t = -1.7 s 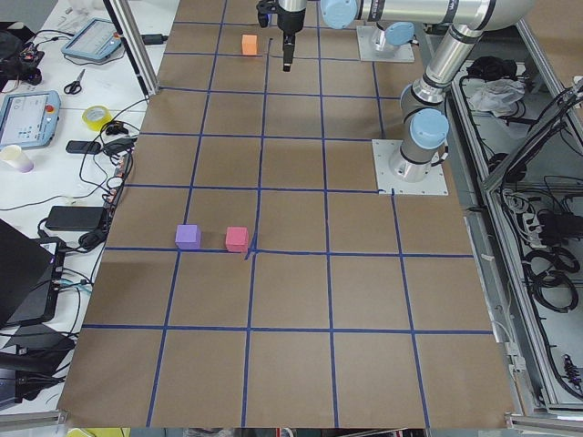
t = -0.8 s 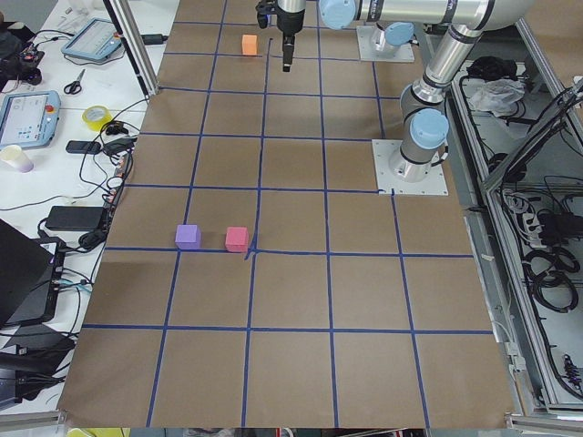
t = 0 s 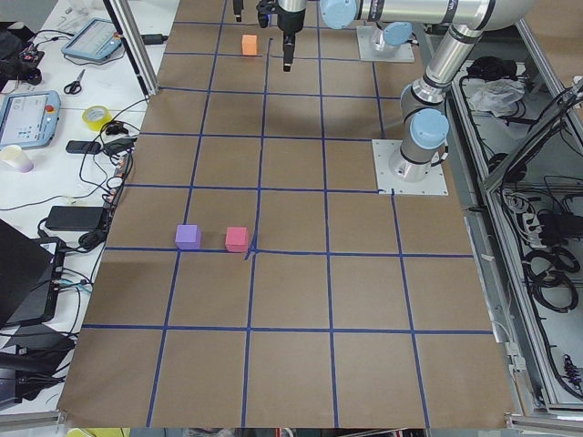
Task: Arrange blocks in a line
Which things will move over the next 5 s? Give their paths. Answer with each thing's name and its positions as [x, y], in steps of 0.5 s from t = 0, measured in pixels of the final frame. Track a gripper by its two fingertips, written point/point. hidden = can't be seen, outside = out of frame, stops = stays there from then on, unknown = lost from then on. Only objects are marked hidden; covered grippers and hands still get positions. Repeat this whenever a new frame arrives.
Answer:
orange block: [250, 45] [250, 45] [249, 45] [247, 44] [246, 64] [247, 81] [249, 86] [251, 92] stops
robot's left gripper: [286, 72]/[286, 55] [286, 72]/[286, 55] [286, 72]/[286, 54] [286, 72]/[286, 54] [286, 72]/[286, 55] [285, 73]/[286, 55] [285, 72]/[285, 55] [281, 71]/[281, 54] [270, 80]/[272, 63] [254, 102]/[256, 85] [252, 95]/[253, 79]
robot's right gripper: [239, 20]/[241, 9] [245, 45]/[248, 34] [248, 51]/[251, 41] [246, 49]/[249, 42] [240, 63]/[244, 56] [247, 92]/[251, 84] [250, 96]/[253, 88] [250, 97]/[253, 88] [242, 82]/[245, 69] [245, 15]/[248, 3] outside

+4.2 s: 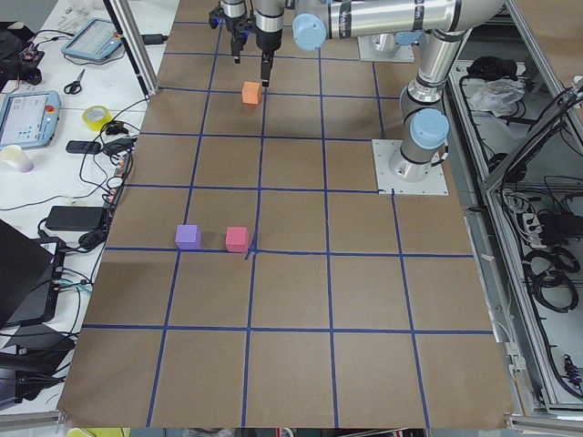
orange block: [251, 93] [251, 93] [251, 93] [251, 93] [251, 94] [250, 95] [237, 105] [221, 119] [214, 162] [210, 193] [209, 206]
robot's left gripper: [265, 88]/[268, 70] [250, 101]/[251, 84] [254, 95]/[255, 79] [252, 99]/[254, 84] [254, 104]/[256, 89] [254, 106]/[256, 93] [250, 102]/[252, 93] [225, 130]/[227, 121] [218, 172]/[220, 162] [212, 211]/[216, 200] [205, 224]/[210, 212]
robot's right gripper: [238, 63]/[241, 51] outside outside outside outside outside outside outside outside stops

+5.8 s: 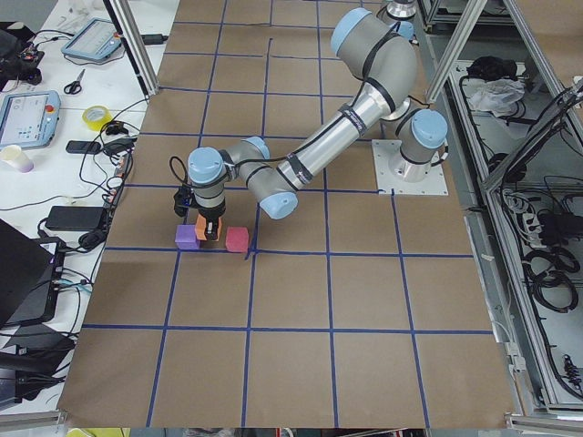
orange block: [208, 228] [207, 230] [206, 232] [208, 234] [210, 236] stops
robot's left gripper: [214, 237]/[216, 223] [212, 239]/[214, 224] [213, 240]/[215, 226] [215, 242]/[216, 228] [218, 245]/[219, 230] [218, 246]/[220, 232] [217, 247]/[219, 233] [211, 246]/[215, 222] [224, 189]/[229, 164] [258, 92]/[254, 70] [259, 52]/[262, 34]

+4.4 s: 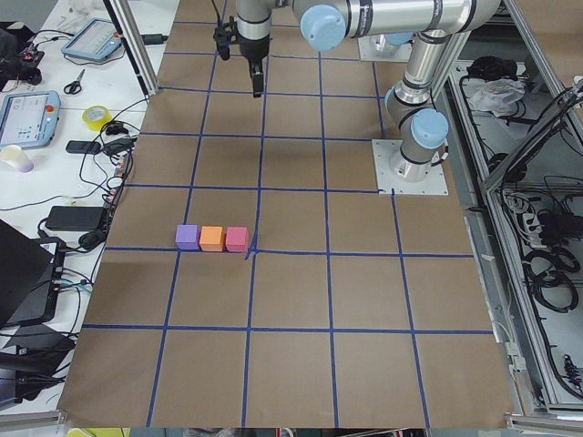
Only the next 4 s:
robot's left gripper: [256, 101]/[252, 78] [260, 54]/[261, 35] [260, 52]/[262, 35] [259, 53]/[260, 33] [258, 50]/[260, 32] [271, 56]/[271, 38] [265, 56]/[266, 37] [260, 59]/[261, 40] [261, 59]/[262, 40]

